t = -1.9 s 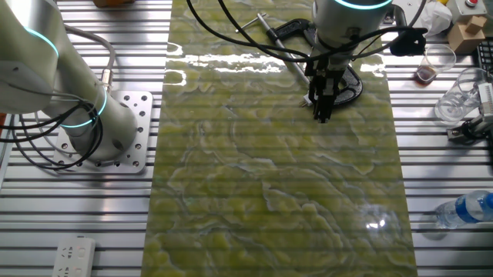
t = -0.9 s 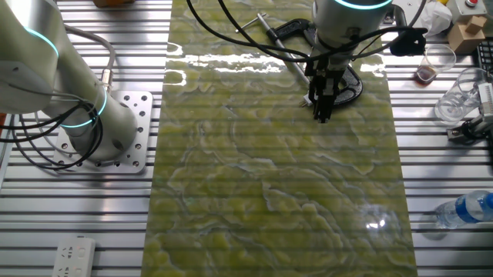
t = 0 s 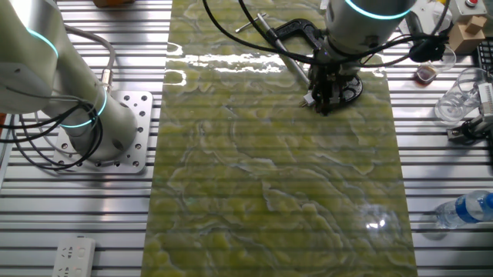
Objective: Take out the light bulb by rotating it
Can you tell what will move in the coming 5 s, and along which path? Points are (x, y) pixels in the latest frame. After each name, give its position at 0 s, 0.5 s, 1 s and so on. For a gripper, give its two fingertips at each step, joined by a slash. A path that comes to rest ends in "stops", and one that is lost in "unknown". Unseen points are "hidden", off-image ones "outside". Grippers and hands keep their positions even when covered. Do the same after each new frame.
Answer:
gripper: (313, 89)/(318, 113) (314, 100)/(315, 103) (314, 102)/(314, 102) (314, 102)/(314, 102) (314, 102)/(314, 102) (314, 101)/(314, 101) (314, 102)/(314, 102) (316, 88)/(316, 88) (323, 74)/(323, 74) (328, 68)/(328, 68) (329, 65)/(332, 71)

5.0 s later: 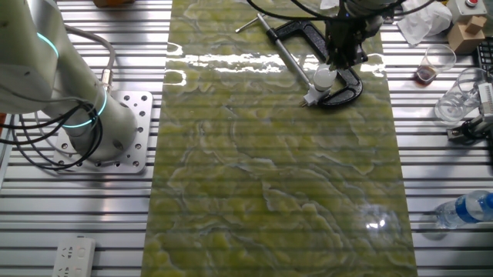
gripper: (330, 67)/(332, 69) (328, 62)/(333, 73) (325, 57)/(337, 85) (325, 60)/(336, 87) (324, 64)/(334, 91) (322, 67)/(332, 94) (319, 69)/(328, 96) (319, 70)/(328, 96) (320, 74)/(327, 94) stops

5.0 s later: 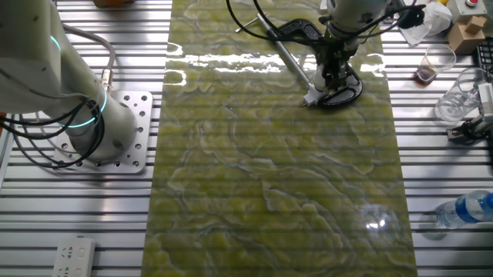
gripper: (320, 76)/(326, 90) (319, 76)/(327, 90) (317, 77)/(329, 89) (315, 79)/(330, 87) (314, 81)/(331, 85) (313, 83)/(331, 83) (313, 82)/(331, 83) (314, 79)/(335, 82) (311, 73)/(342, 81) (313, 63)/(344, 86) (320, 63)/(336, 90)

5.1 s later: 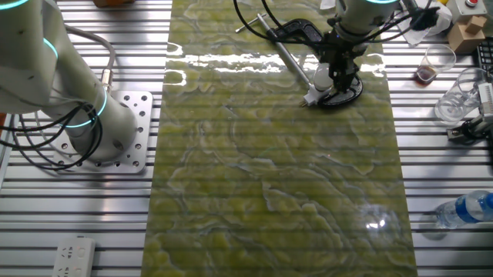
gripper: (323, 65)/(333, 92) (325, 68)/(330, 95) (325, 69)/(329, 97) (325, 69)/(329, 96) (326, 70)/(329, 97) (325, 74)/(328, 94) (325, 73)/(328, 93) (325, 76)/(327, 91) (324, 76)/(328, 91) (322, 76)/(330, 90) (319, 76)/(332, 88)

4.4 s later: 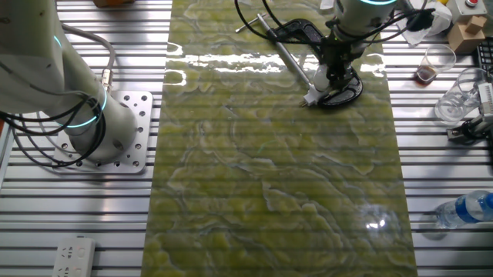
gripper: (323, 76)/(329, 91) (320, 76)/(331, 89) (318, 77)/(332, 86) (317, 77)/(334, 83) (316, 79)/(333, 82) (316, 80)/(333, 81) (315, 80)/(333, 81) (316, 80)/(333, 80) (314, 78)/(337, 79) stops

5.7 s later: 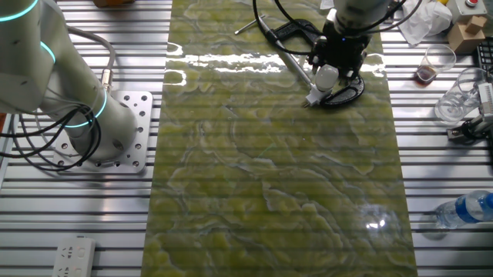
gripper: (316, 75)/(338, 84) (317, 74)/(338, 85) (318, 74)/(338, 88) (322, 73)/(335, 91) (323, 69)/(331, 90) (324, 68)/(330, 89) (324, 70)/(330, 90) (325, 70)/(330, 91) stops

